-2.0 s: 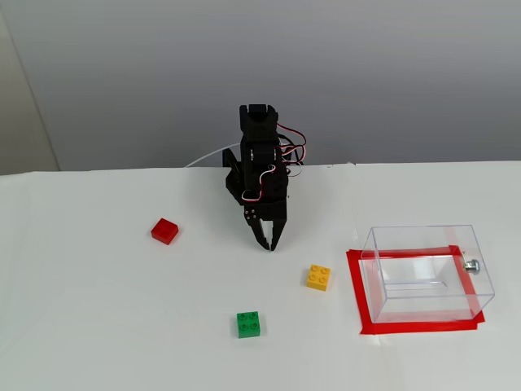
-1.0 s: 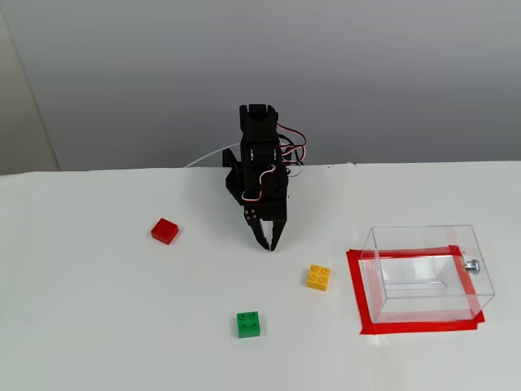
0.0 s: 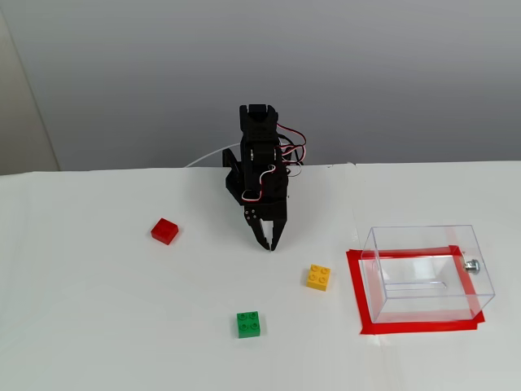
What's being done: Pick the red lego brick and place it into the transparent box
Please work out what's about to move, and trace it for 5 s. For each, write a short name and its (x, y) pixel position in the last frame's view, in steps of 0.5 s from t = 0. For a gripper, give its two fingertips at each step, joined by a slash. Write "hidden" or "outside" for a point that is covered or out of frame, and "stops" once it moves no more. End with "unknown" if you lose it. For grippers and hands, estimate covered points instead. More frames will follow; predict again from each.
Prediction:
gripper: (267, 252)/(267, 252) (266, 252)/(266, 252) (244, 248)/(244, 248) (220, 239)/(220, 239) (194, 225)/(194, 225) (181, 221)/(181, 220) (174, 217)/(174, 217) (168, 220)/(168, 220) (169, 226)/(159, 219) (180, 224)/(152, 206) (182, 227)/(151, 207)

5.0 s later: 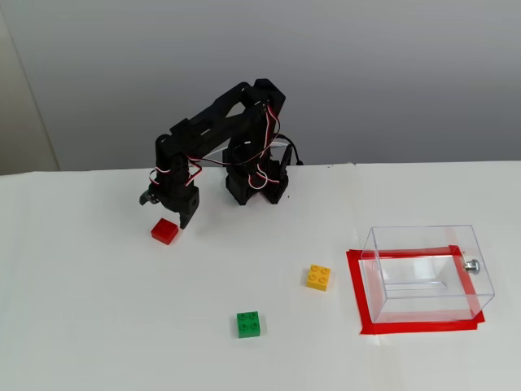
gripper: (182, 227)/(151, 207) (177, 231)/(146, 210) (182, 233)/(152, 214) (175, 238)/(145, 218) (178, 238)/(149, 218) (179, 240)/(162, 228) (179, 240)/(162, 228) (179, 240)/(166, 231) (179, 240)/(166, 231) (183, 237)/(172, 227) (181, 238)/(170, 227)

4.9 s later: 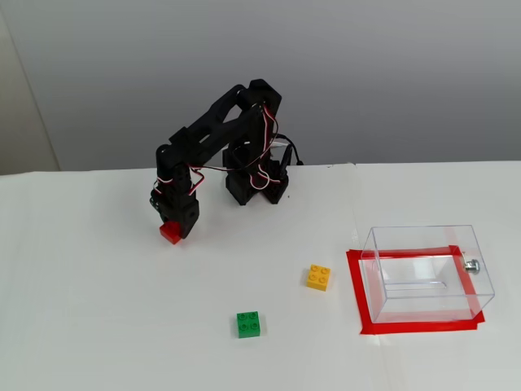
red lego brick: (172, 231) (168, 242) (177, 257) (248, 248) (319, 239) (379, 218) (421, 214) (437, 229) (436, 239) (446, 269) (458, 305)
gripper: (183, 237)/(173, 226) (177, 249)/(166, 237) (187, 268)/(171, 257) (253, 277)/(230, 274) (332, 253)/(309, 258) (389, 221)/(372, 233) (422, 208)/(411, 222) (438, 221)/(428, 236) (432, 233)/(423, 246) (433, 230)/(417, 255) (433, 231)/(422, 247)

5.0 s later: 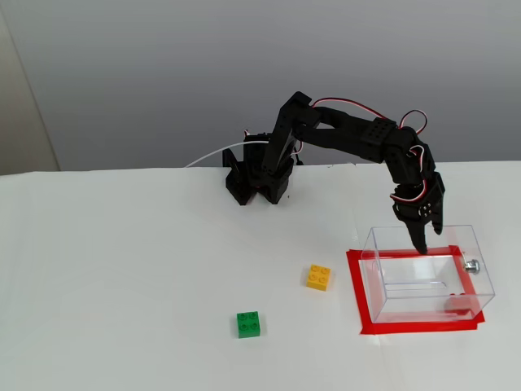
gripper: (433, 231)/(422, 247) (421, 221)/(420, 223) (392, 211)/(391, 213) (324, 200)/(322, 201) (284, 185)/(282, 185) (279, 197)/(277, 197) (276, 230)/(274, 230) (264, 246)/(262, 246) (261, 260)/(259, 260) (262, 254)/(260, 253) (264, 252)/(262, 252)

